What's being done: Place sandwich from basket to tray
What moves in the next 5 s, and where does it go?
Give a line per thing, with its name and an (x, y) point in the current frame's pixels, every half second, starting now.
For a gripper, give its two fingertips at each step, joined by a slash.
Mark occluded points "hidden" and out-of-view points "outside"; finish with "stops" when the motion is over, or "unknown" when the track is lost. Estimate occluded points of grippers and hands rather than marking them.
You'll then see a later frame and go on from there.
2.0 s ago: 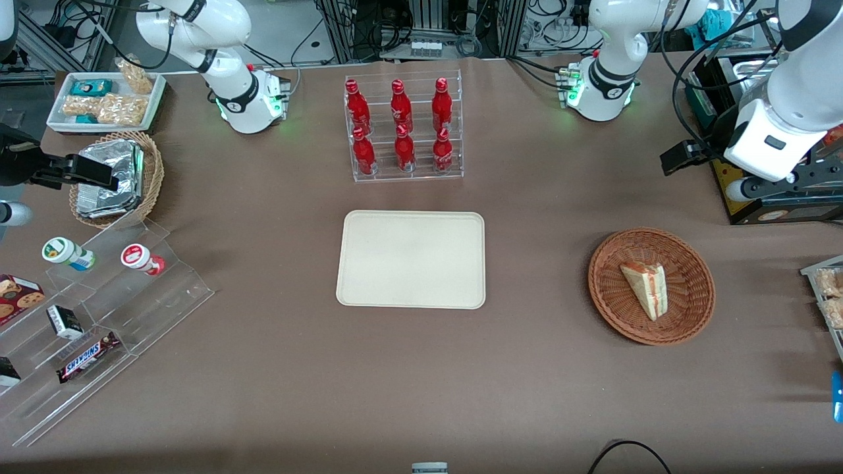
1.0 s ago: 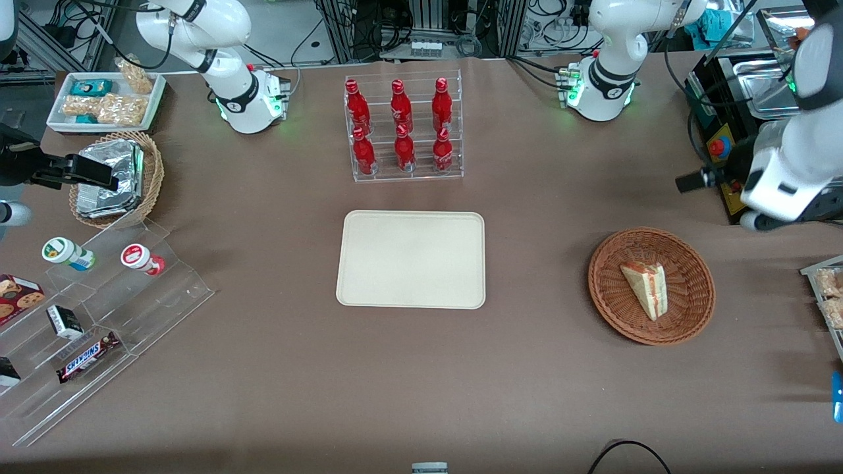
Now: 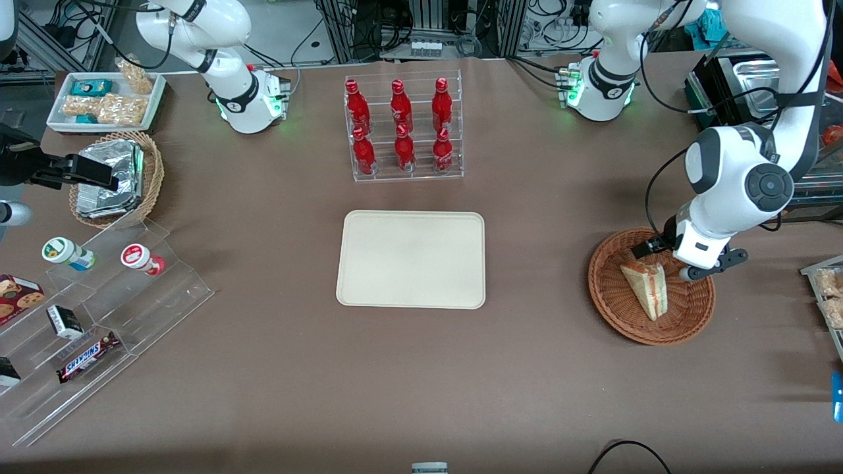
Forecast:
wedge sandwich: (647, 288) (647, 288) (647, 288) (647, 289) (647, 290) (637, 285) (588, 268) (533, 251) (482, 244) (445, 244) (423, 246)
gripper: (638, 255)/(671, 241) (632, 266)/(664, 253) (629, 276)/(660, 264) (631, 280)/(658, 269) (645, 279)/(652, 276) (641, 275)/(648, 272) (608, 255)/(614, 253) (527, 228)/(535, 227) (473, 224)/(480, 223) (439, 236)/(447, 234) (420, 233)/(426, 232)

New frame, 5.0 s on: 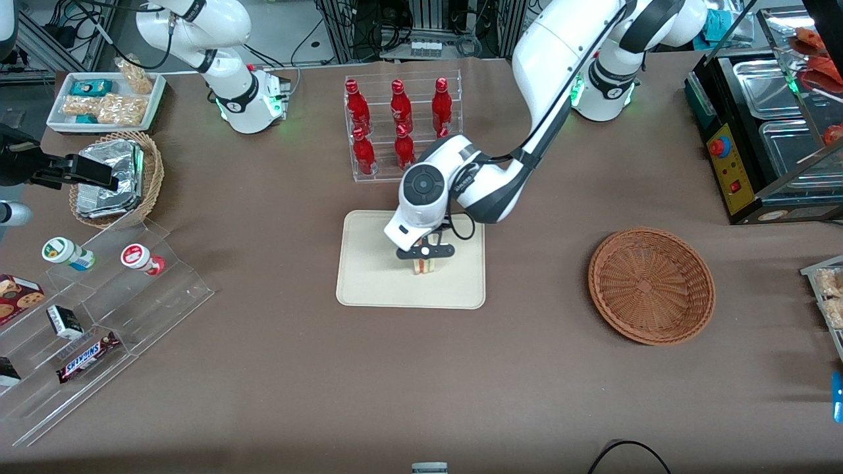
gripper: (420, 233)/(426, 232) (414, 229)/(419, 229) (408, 230)/(422, 230) (399, 230)/(433, 230) (401, 240)/(437, 239) (452, 246)/(493, 242) (573, 238)/(619, 228) (690, 210)/(739, 192) (686, 161)/(734, 145) (688, 158)/(737, 142) (691, 166)/(739, 151)

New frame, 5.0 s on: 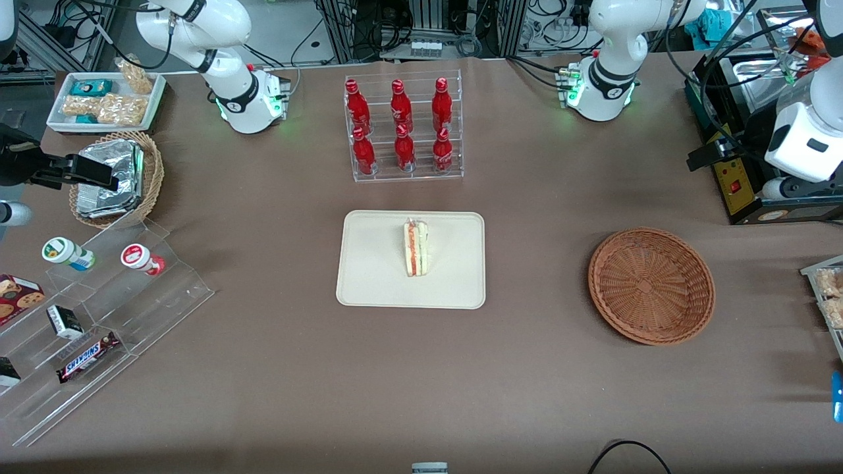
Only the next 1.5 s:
gripper: (691, 166)/(739, 151) (694, 178)/(743, 163) (693, 186)/(742, 171) (702, 202)/(752, 187)

